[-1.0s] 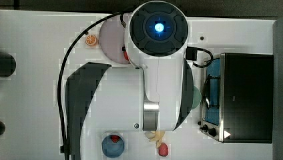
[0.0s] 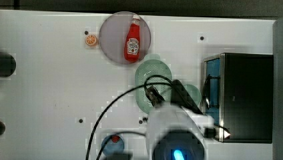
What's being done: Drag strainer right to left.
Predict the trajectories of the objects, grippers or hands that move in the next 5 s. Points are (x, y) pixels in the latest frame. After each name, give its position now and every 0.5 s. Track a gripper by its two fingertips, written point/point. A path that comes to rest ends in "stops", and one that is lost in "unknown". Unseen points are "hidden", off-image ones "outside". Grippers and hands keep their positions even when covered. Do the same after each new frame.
green oval strainer: (154, 87) (154, 87) (154, 87) (151, 90) (144, 91) (133, 90) (122, 92) (109, 95) (94, 94) (76, 94) (67, 95)
gripper: (170, 118)/(154, 95) (151, 114)/(144, 95) (141, 99)/(138, 81) (141, 106)/(139, 88) (134, 103)/(132, 85) (120, 101)/(117, 84) (109, 103)/(109, 85) (95, 104)/(96, 86) (83, 103)/(83, 86) (73, 103)/(74, 86) (55, 104)/(57, 86)

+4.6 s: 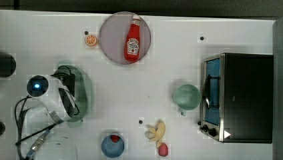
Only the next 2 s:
green oval strainer: (71, 94) (66, 95) (61, 95) (58, 93) (56, 92)
gripper: (66, 101)/(67, 84) (51, 105)/(53, 87) (51, 104)/(52, 86) (46, 104)/(48, 86) (60, 103)/(57, 83)

